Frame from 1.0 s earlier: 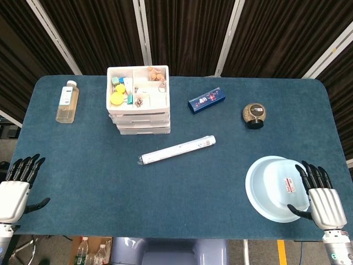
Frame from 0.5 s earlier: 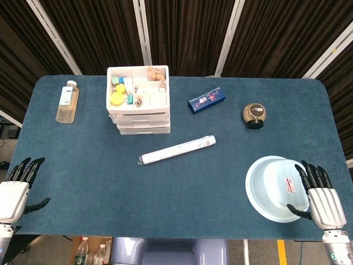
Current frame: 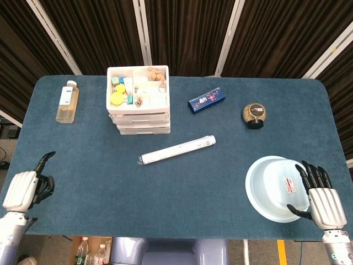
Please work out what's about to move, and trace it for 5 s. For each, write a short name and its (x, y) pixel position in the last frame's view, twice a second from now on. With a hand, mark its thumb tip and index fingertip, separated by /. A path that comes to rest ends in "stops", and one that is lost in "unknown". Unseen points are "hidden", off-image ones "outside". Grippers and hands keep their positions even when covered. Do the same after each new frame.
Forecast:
clear plastic drawer: (140, 118) (140, 118) (140, 118) (140, 118) (140, 118) (141, 119) (142, 122) (141, 124) (141, 124) (141, 124) (143, 127)
left robot hand: (51, 177)/(55, 152) (93, 156)/(97, 137) (122, 145)/(126, 129) (138, 137)/(142, 123) (144, 133)/(148, 120) (147, 135)/(151, 122) (146, 141)/(151, 127) (141, 145)/(147, 131) (134, 147)/(142, 129) (128, 137)/(134, 122) (130, 139)/(135, 131)

